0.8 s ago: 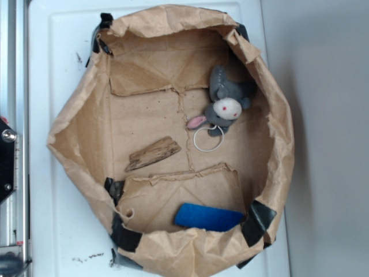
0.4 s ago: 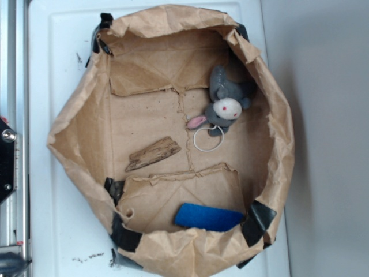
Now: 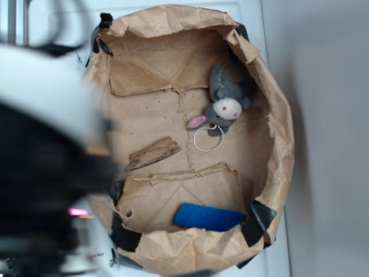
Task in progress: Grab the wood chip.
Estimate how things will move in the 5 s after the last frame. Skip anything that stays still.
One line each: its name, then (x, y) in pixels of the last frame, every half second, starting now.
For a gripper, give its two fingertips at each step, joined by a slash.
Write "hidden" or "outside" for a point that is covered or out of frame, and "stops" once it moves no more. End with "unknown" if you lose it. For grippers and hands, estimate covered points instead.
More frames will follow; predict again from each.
black robot gripper: (75, 170)/(72, 251) (167, 149)/(164, 228) (185, 137)/(181, 216) (173, 123)/(177, 197) (153, 106)/(170, 171) (161, 114)/(184, 172) (161, 120)/(182, 181) (159, 126)/(176, 177) (156, 132)/(170, 174) (164, 134)/(173, 169) (176, 136)/(181, 165)

